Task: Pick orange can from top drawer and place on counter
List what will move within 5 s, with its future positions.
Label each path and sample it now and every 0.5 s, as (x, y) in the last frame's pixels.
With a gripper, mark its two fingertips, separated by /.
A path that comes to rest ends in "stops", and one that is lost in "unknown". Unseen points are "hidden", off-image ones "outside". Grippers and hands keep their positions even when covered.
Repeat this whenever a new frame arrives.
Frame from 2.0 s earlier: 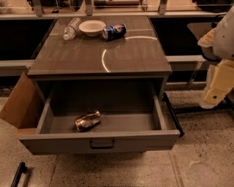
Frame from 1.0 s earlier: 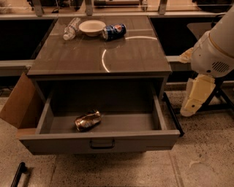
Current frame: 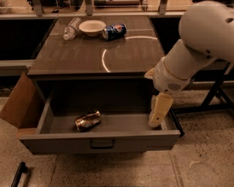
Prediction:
robot gripper: (153, 125)/(145, 76) (133, 130)/(125, 86) (126, 132)/(117, 89) (120, 130)/(112, 89) (116, 127)/(108, 88) (115, 126)/(105, 88) (114, 126)/(103, 88) (110, 126)/(99, 89) (107, 126)/(95, 90) (102, 127)/(90, 91) (96, 129)/(83, 93)

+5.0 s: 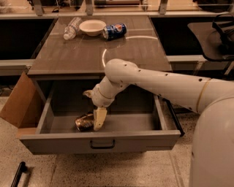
orange can: (88, 121) (88, 121) (88, 121) (88, 122) (88, 122) (93, 120) (101, 114) (108, 109) (114, 103) (120, 98) (127, 91)
robot gripper: (96, 129)/(83, 93) (92, 132)/(79, 97) (90, 133)/(78, 100) (90, 133)/(81, 108) (90, 133)/(83, 115) (93, 129)/(88, 113) (101, 123)/(96, 107) (107, 118)/(103, 101) (113, 113)/(110, 95) (120, 107)/(116, 89) (125, 102)/(122, 83)

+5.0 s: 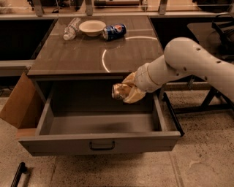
orange can: (127, 91) (134, 77) (137, 70) (137, 63) (137, 52) (131, 47) (124, 42) (116, 40) (109, 40) (105, 41) (102, 43)
robot gripper: (125, 102)/(122, 83) (131, 88)/(130, 68) (133, 81)/(133, 61) (133, 73)/(133, 54) (132, 61)/(135, 44) (125, 55)/(129, 39) (119, 50)/(123, 35) (111, 48)/(115, 33) (104, 48)/(109, 33) (100, 48)/(104, 34) (98, 50)/(102, 36)

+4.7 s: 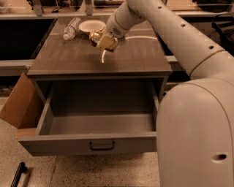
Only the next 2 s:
orange can: (103, 41) (102, 44) (101, 46) (100, 47) (99, 48)
robot gripper: (99, 48)/(103, 34) (97, 50)/(101, 36) (95, 52)/(99, 38) (100, 55)/(101, 35) (105, 57)/(103, 33)

